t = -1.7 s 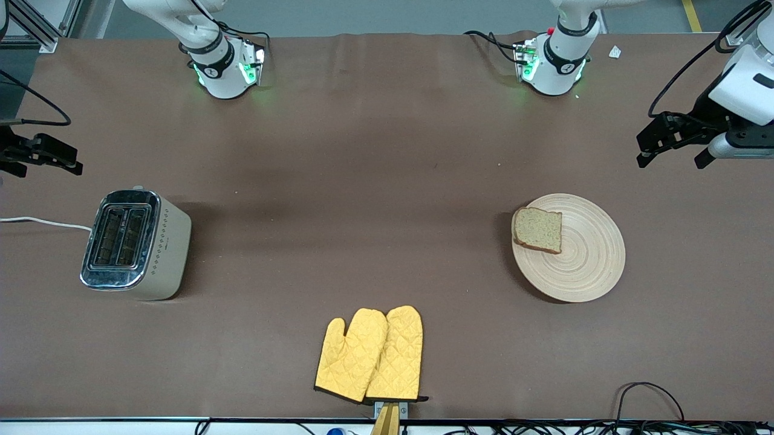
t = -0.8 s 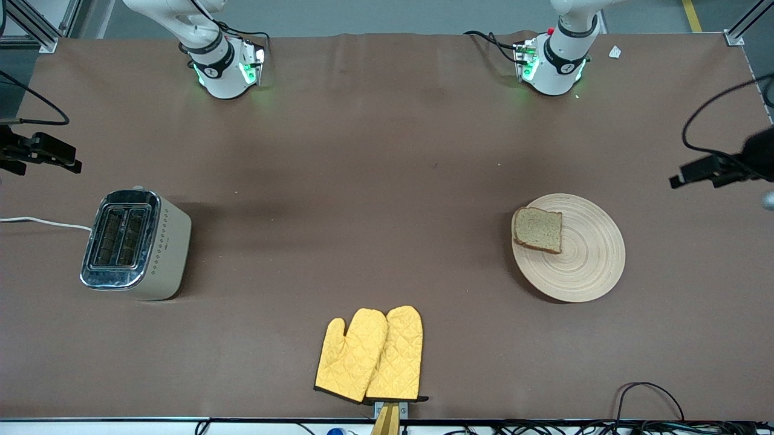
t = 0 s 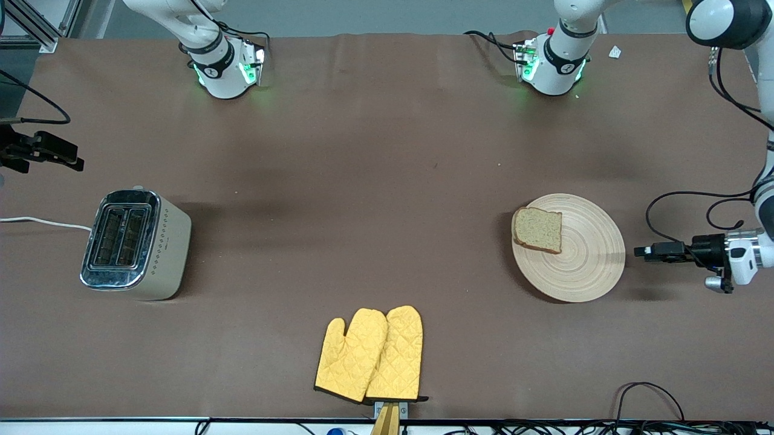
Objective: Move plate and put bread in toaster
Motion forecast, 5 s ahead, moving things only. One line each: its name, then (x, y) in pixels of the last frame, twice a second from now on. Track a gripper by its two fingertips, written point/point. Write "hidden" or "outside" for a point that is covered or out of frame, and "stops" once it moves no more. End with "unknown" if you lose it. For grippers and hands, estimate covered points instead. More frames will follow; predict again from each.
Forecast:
round wooden plate: (568, 248) (568, 248) (568, 248) (547, 249) (448, 257) (347, 244) (315, 233) stops
slice of bread: (537, 230) (537, 230) (536, 229) (516, 229) (419, 236) (320, 230) (290, 218) stops
robot's left gripper: (635, 253)/(644, 258) (623, 258)/(631, 264) (608, 261)/(610, 264) (597, 266)/(597, 267) (492, 279)/(492, 280) (377, 260)/(378, 260) (348, 243)/(351, 244) (346, 247)/(363, 252) (416, 269)/(435, 277) (500, 270)/(519, 280) (581, 262)/(616, 280)
robot's right gripper: (30, 169)/(81, 167) (27, 168)/(76, 167) (28, 168)/(76, 167) (29, 168)/(77, 167) (85, 203)/(122, 201) (142, 220)/(173, 221) (193, 221)/(221, 222) (225, 219)/(251, 222) (245, 210)/(268, 213) (265, 208)/(276, 209) (265, 211)/(276, 212)

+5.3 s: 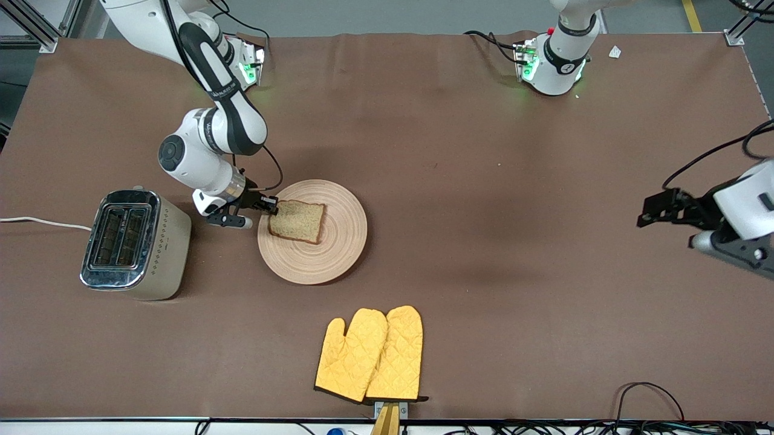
slice of bread: (298, 221) (278, 219) (197, 221) (141, 223) (129, 229) (118, 233) hidden hidden (96, 239) stops
robot's left gripper: (639, 224)/(686, 243) (671, 191)/(728, 203) (655, 160)/(708, 162) (652, 166)/(703, 165) (653, 167)/(704, 166) (658, 167)/(710, 166) stops
robot's right gripper: (274, 211)/(275, 211) (258, 211)/(260, 211) (169, 208)/(170, 208) (99, 210)/(101, 210) (70, 219)/(72, 220) (84, 232)/(87, 232) (108, 237)/(109, 238) (90, 226)/(92, 226) (80, 217)/(82, 217) (83, 214)/(84, 214) (83, 211)/(84, 211)

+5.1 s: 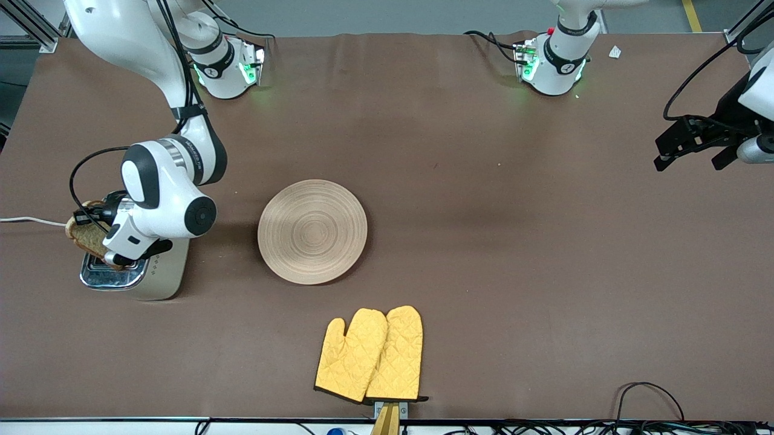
slice of bread: (96, 240) (100, 241) (104, 242) (105, 242) (104, 241) (101, 237) (104, 233) (109, 229) (113, 225) (107, 229) (112, 239)
robot's right gripper: (83, 211)/(85, 211) (80, 214)/(81, 213) (80, 221)/(81, 220) (99, 217)/(100, 216) (83, 223)/(84, 222) (81, 223)/(82, 222) (81, 222)/(82, 221) (77, 206)/(79, 205) (93, 207)/(94, 207) (74, 218)/(76, 218) (82, 231)/(84, 231)

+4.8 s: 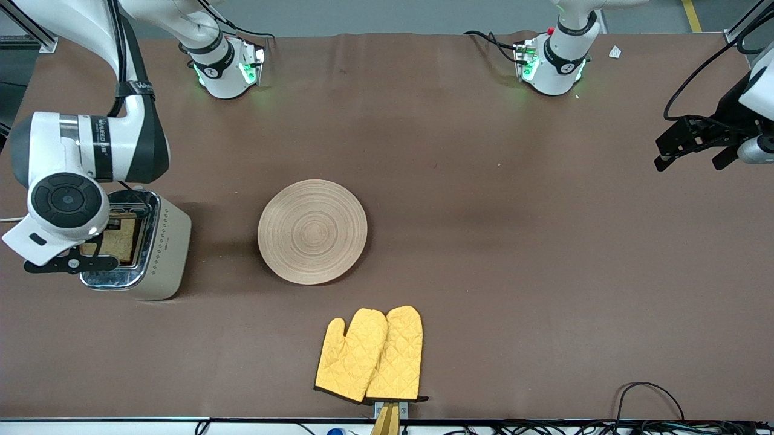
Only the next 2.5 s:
robot's right gripper: (79, 227)/(81, 227) (86, 238)/(87, 238) (99, 236)/(101, 236) (75, 228)/(104, 234) (10, 181)/(58, 188) (18, 160)/(65, 164)

